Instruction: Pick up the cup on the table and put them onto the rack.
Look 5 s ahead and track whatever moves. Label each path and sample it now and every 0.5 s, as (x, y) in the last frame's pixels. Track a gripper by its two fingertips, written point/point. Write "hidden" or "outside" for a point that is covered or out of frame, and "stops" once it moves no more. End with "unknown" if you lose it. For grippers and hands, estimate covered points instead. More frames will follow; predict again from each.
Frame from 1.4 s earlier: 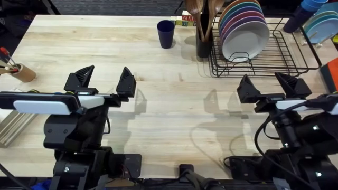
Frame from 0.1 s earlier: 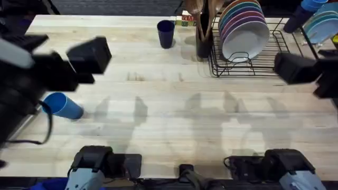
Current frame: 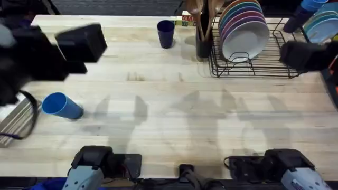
robot's left gripper: (39, 25)/(90, 26) (39, 23)/(90, 24) (22, 71)/(71, 58) (13, 75)/(63, 60) (26, 82)/(66, 67) (47, 92)/(80, 77) (49, 93)/(81, 78) (52, 92)/(83, 77) (56, 92)/(86, 77) (55, 98)/(85, 84) (61, 101)/(88, 87)
robot's right gripper: (288, 41)/(330, 40) (287, 29)/(329, 28) (288, 27)/(332, 21) (288, 27)/(333, 20) (287, 29)/(333, 19) (287, 29)/(333, 18) (287, 29)/(333, 18) (286, 30)/(331, 18) stops

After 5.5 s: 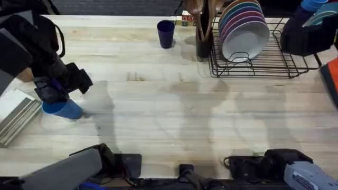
light blue plastic cup: (62, 106) (64, 105) (77, 87) (111, 55) (158, 38) (185, 41) (207, 47) (224, 53) (224, 54) stops
robot's left gripper: (67, 98)/(80, 91) (72, 95)/(72, 95) (81, 83)/(81, 83) (117, 43)/(117, 43) (168, 24)/(168, 24) (223, 27)/(223, 27) (241, 34)/(241, 34) (235, 47)/(235, 47) (233, 53)/(233, 53) stops
robot's right gripper: (285, 32)/(330, 19) (285, 33)/(330, 19) (285, 34)/(331, 17) (285, 34)/(331, 17) (277, 37)/(318, 21) (275, 46)/(314, 30) stops

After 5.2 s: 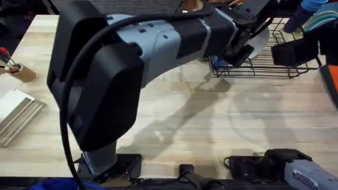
robot's left gripper: (233, 56)/(233, 56) (232, 54)/(237, 57) (230, 53)/(238, 58) (226, 57)/(235, 63) (226, 56)/(235, 62) (229, 49)/(240, 55) (222, 41)/(236, 49) (196, 24)/(222, 34) (163, 8)/(190, 15) (163, 1)/(187, 12) (165, 16)/(186, 26)

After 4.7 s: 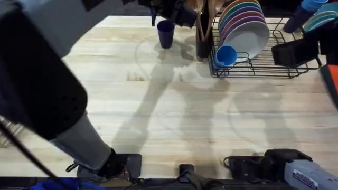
dark purple plastic cup: (166, 34) (166, 34) (166, 34) (168, 34) (166, 35) (168, 31) (178, 31) (184, 33) (186, 34) (190, 33) (203, 26)
robot's left gripper: (164, 10)/(186, 20) (165, 18)/(185, 28) (167, 32)/(185, 41) (173, 33)/(180, 37) (176, 36)/(176, 36) (174, 21)/(174, 21) (192, 28)/(192, 28) (197, 28)/(197, 28) (205, 32)/(205, 32) (204, 28)/(204, 28) (215, 25)/(215, 25)
robot's right gripper: (275, 46)/(315, 28) (275, 46)/(315, 28) (275, 46)/(315, 28) (275, 46)/(315, 28) (275, 46)/(315, 28) (275, 46)/(315, 28) (275, 46)/(315, 28) (284, 46)/(329, 27) (314, 49)/outside (319, 49)/outside (316, 56)/outside

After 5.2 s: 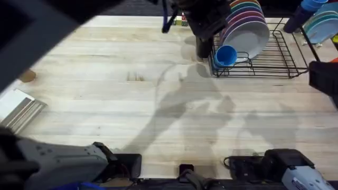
dark purple plastic cup: (203, 23) (209, 24) (224, 37) (226, 47) (227, 51) (227, 51) (224, 55) (225, 56) (227, 56) stops
robot's left gripper: (218, 21)/(218, 21) (235, 17)/(235, 17) (246, 38)/(246, 38) (243, 46)/(243, 47) (236, 48)/(236, 48) (235, 49)/(235, 49) (232, 57)/(232, 57) (232, 55)/(234, 60) (229, 55)/(233, 63) (209, 16)/(223, 36) outside/(197, 9)
robot's right gripper: (316, 56)/outside (316, 57)/outside (313, 63)/outside (313, 63)/outside (313, 63)/outside (313, 63)/outside (313, 63)/outside (313, 64)/outside (313, 64)/outside (307, 64)/outside (286, 58)/(330, 37)

